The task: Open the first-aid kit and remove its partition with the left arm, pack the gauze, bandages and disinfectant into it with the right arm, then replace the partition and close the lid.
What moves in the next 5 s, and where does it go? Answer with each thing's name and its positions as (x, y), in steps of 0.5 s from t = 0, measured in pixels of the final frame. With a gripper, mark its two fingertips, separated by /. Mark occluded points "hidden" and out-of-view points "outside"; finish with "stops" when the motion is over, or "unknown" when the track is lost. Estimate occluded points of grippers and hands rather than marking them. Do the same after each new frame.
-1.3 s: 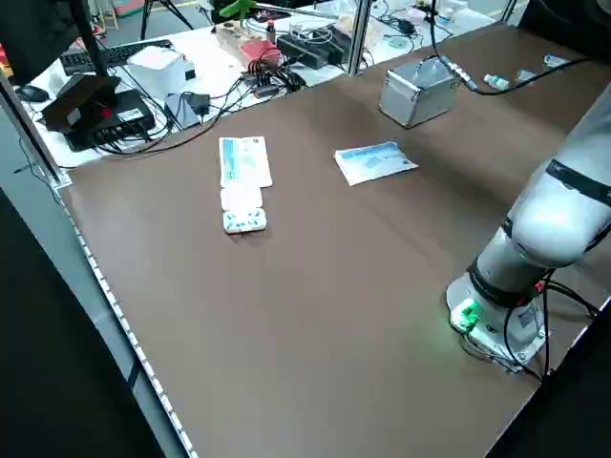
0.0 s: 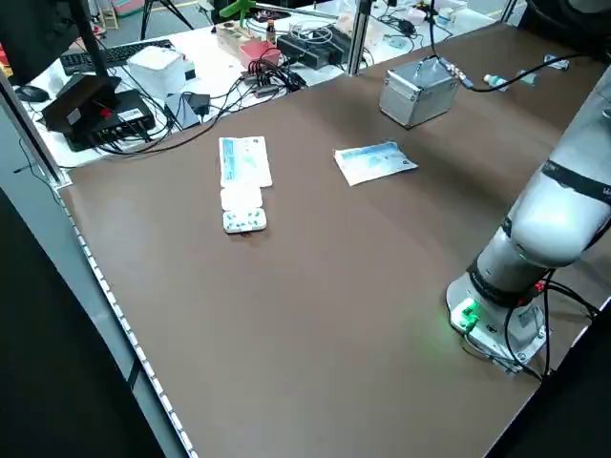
left gripper: outside outside outside (451, 52)/(438, 40) (436, 70)/(424, 57) (432, 70)/(421, 59) (429, 70)/(419, 60) (428, 71)/(419, 61) (426, 71)/(419, 62) stops

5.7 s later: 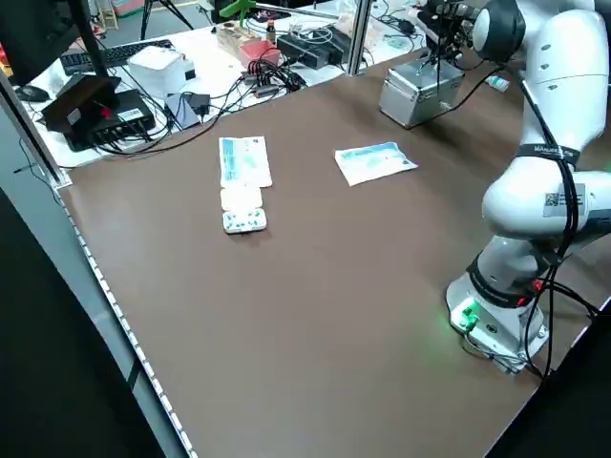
silver first-aid kit lid: (427, 75) (430, 72) (433, 70) (437, 69) (440, 69) (444, 69) (447, 70) (449, 70) stops
left gripper: (425, 65)/(422, 62) (433, 58)/(430, 55) (440, 55)/(437, 52) (445, 56)/(442, 53) (450, 57)/(447, 54) (455, 58)/(452, 55) (461, 60)/(458, 58) (464, 62)/(461, 60) (466, 64)/(463, 62) (468, 67)/(464, 62) (469, 70)/(460, 60)

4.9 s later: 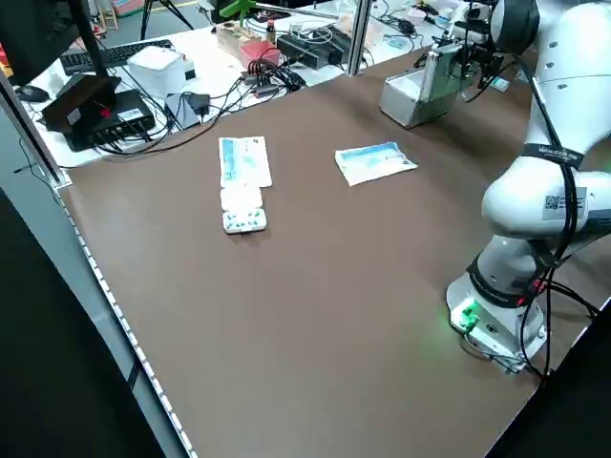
left gripper: (471, 71)/(462, 60) (457, 69)/(447, 61) (444, 68)/(431, 62) (432, 67)/(417, 63) (432, 67)/(417, 63) (432, 67)/(417, 64) (433, 66)/(418, 63) (437, 64)/(422, 59) (440, 62)/(426, 55) (452, 53)/(437, 47) (470, 41)/(453, 37)

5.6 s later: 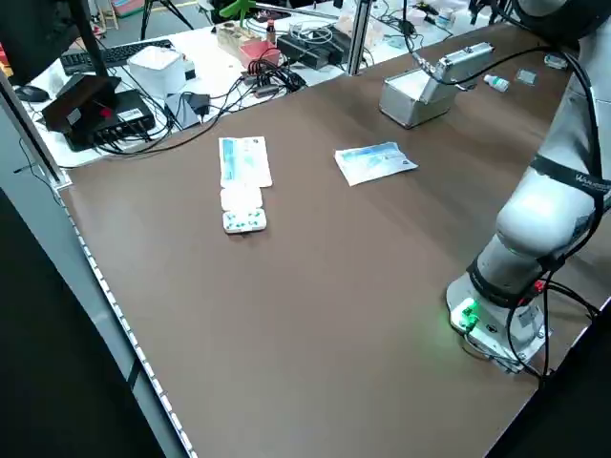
left gripper: (491, 26)/(473, 24) outside outside outside outside outside (410, 43)/(382, 47) (424, 56)/(401, 61) (432, 68)/(415, 73) (428, 77)/(414, 81) (424, 82)/(413, 86)

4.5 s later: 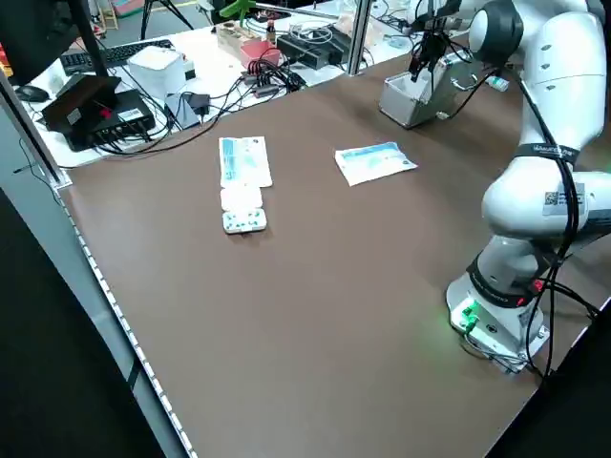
white partition tray: (419, 86) (419, 86) (419, 86) (419, 86) (421, 84) (422, 81) (416, 72) (400, 52) (384, 32) (352, 49) (337, 72)
left gripper: (428, 77)/(413, 82) (424, 83)/(413, 87) (421, 88)/(413, 91) (417, 93)/(414, 95) (420, 90)/(416, 92) (422, 87)/(419, 89) (418, 77)/(414, 79) (402, 56)/(398, 58) (387, 35)/(383, 37) (353, 55)/(349, 57) (337, 77)/(333, 79)

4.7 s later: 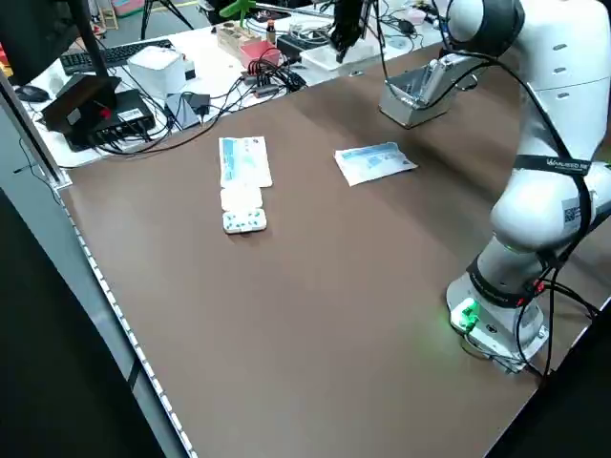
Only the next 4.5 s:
white partition tray: (341, 54) (335, 81) (329, 108) (327, 118) stops
left gripper: (342, 61)/(338, 63) (335, 85)/(331, 87) (327, 109)/(324, 111) (331, 95)/(320, 98) (341, 56)/(319, 61) (347, 35)/(318, 41) outside outside outside outside
right gripper: outside outside outside outside outside outside outside (524, 58)/(531, 52) (525, 65)/(532, 60) (527, 73)/(533, 68)

